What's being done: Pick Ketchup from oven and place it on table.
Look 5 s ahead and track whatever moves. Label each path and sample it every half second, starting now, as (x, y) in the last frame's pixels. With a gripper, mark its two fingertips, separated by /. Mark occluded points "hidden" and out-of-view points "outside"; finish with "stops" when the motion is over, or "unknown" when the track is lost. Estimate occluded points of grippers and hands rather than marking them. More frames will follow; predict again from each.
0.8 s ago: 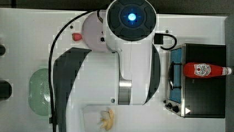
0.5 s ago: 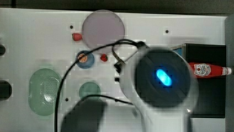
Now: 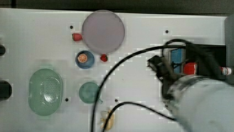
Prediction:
red ketchup bottle: (206, 70) (206, 70) (206, 70) (206, 70) (205, 69) (206, 67) (207, 62) (191, 47) (171, 32) hidden hidden
gripper: (173, 93)/(156, 66) (201, 83)/(195, 59) (218, 85)/(215, 63) (217, 79)/(216, 59) (202, 83)/(202, 65) (206, 78)/(206, 65) (207, 74)/(207, 60) (196, 73)/(191, 57) (136, 62)/(124, 48) (119, 71)/(109, 61) (130, 78)/(122, 69)

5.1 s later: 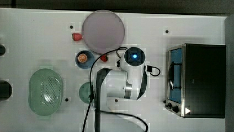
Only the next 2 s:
gripper: (131, 79)/(124, 70) (127, 85)/(117, 75) (128, 68)/(117, 55) (129, 47)/(112, 28) (130, 58)/(111, 38)

